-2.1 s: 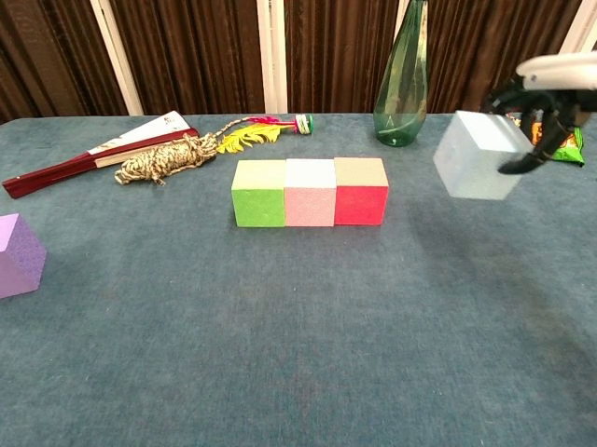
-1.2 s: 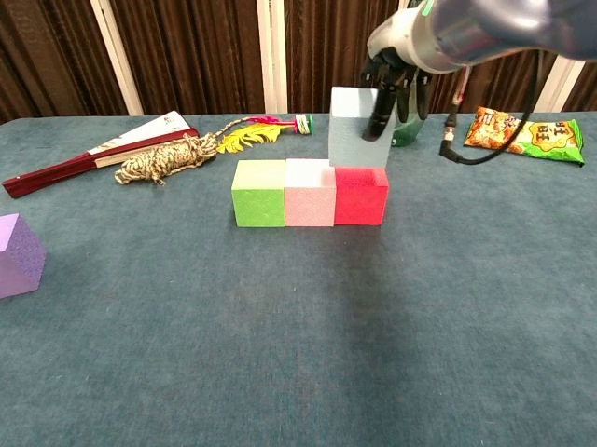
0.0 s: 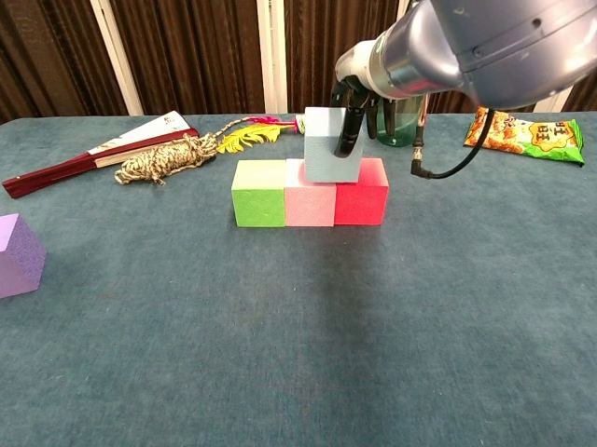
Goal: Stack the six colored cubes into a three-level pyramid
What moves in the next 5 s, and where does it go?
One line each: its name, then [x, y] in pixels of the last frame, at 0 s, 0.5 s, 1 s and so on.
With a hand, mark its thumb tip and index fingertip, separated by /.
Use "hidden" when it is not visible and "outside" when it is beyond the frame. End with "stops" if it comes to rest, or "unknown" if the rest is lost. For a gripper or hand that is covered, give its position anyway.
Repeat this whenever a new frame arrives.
light blue cube: [334, 144] [340, 147] [343, 149] stops
right robot hand: [339, 155]/[332, 111] [346, 157]/[338, 114] [349, 158]/[340, 115] [352, 161]/[343, 118] [351, 164]/[340, 118] [349, 172]/[334, 112] [376, 148]/[359, 79] outside outside outside outside

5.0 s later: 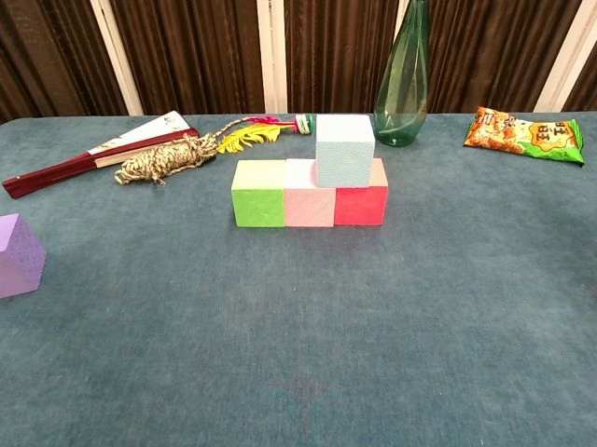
purple cube: [9, 255] [9, 255] [8, 253] [43, 178] [163, 104] [227, 108] [257, 139] [270, 144] [283, 148] stops
left robot hand: outside outside outside [21, 194]/[39, 112] [147, 114]/[173, 42] [215, 115]/[240, 51] [247, 146]/[270, 86] [261, 152]/[283, 92] [276, 156]/[295, 97] [281, 158]/[297, 96] [278, 168]/[298, 102]

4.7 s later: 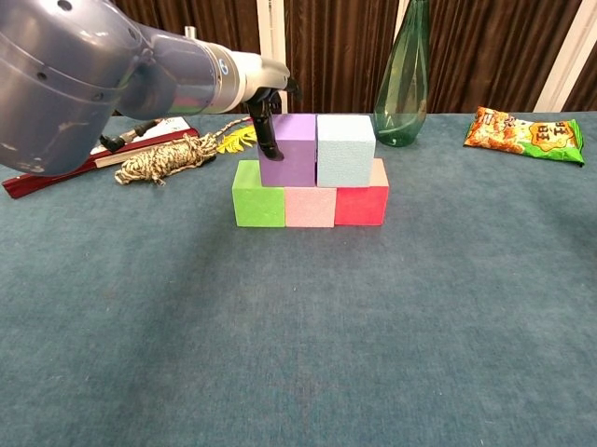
left robot hand: [282, 158]/[298, 97] [275, 175]/[298, 105] [257, 156]/[281, 84] [195, 138]/[219, 56] [71, 143]/[93, 38] outside outside outside outside outside outside

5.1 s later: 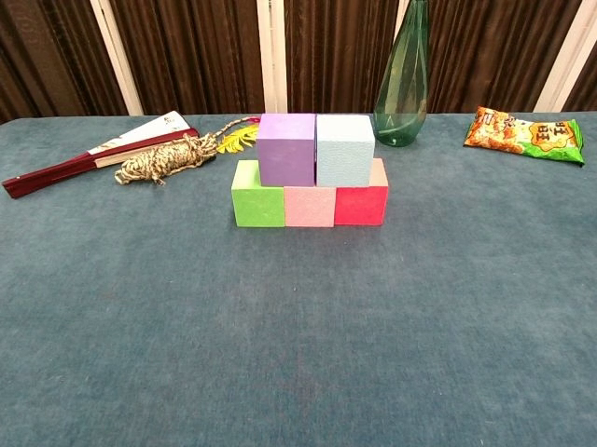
yellow cube: hidden hidden [595, 183] [503, 63] [404, 32] [360, 67] [343, 84] [332, 92] [325, 97] stops
right robot hand: outside outside outside [484, 11]/[457, 0] [417, 34]/[389, 0] [367, 78]/[340, 22] [349, 93]/[322, 38] [338, 100]/[312, 45] [332, 104]/[305, 49] [328, 107]/[303, 46] [328, 104]/[298, 52]

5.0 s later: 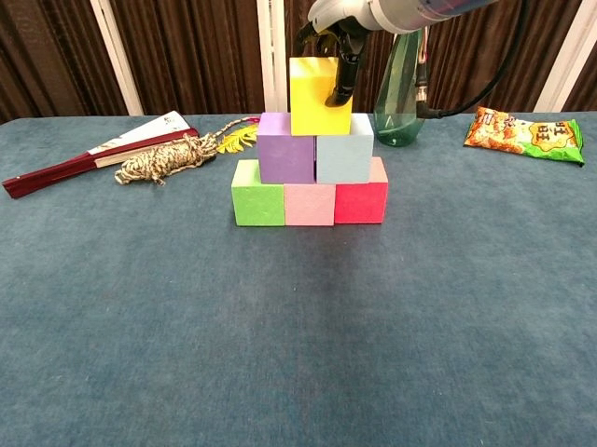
left robot hand: outside outside outside outside outside [63, 156]/[84, 64] [115, 199]/[137, 124] [164, 237]/[185, 177] [192, 245]/[211, 191] [216, 253]/[233, 201] [222, 258]/[237, 204]
right robot hand: [328, 104]/[298, 52] [335, 112]/[297, 54] [372, 99]/[334, 34] [476, 119]/[436, 42] [577, 144]/[552, 59] outside outside outside outside outside outside

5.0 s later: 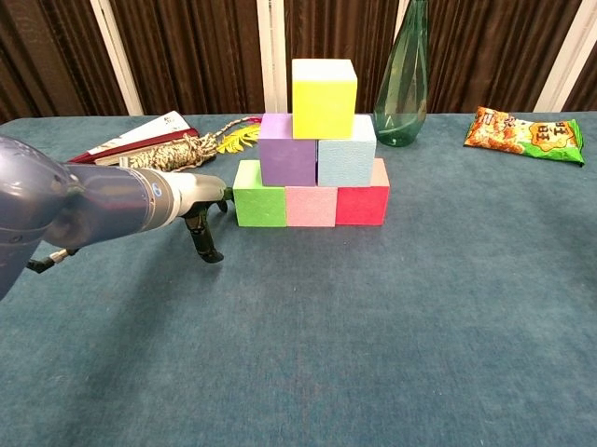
left robot hand: [222, 258]/[237, 204] [224, 261]/[241, 206] [222, 262]/[240, 208] [200, 247]/[220, 195] [207, 218]/[225, 164] [230, 216]/[246, 161] [245, 220]/[260, 164] stops

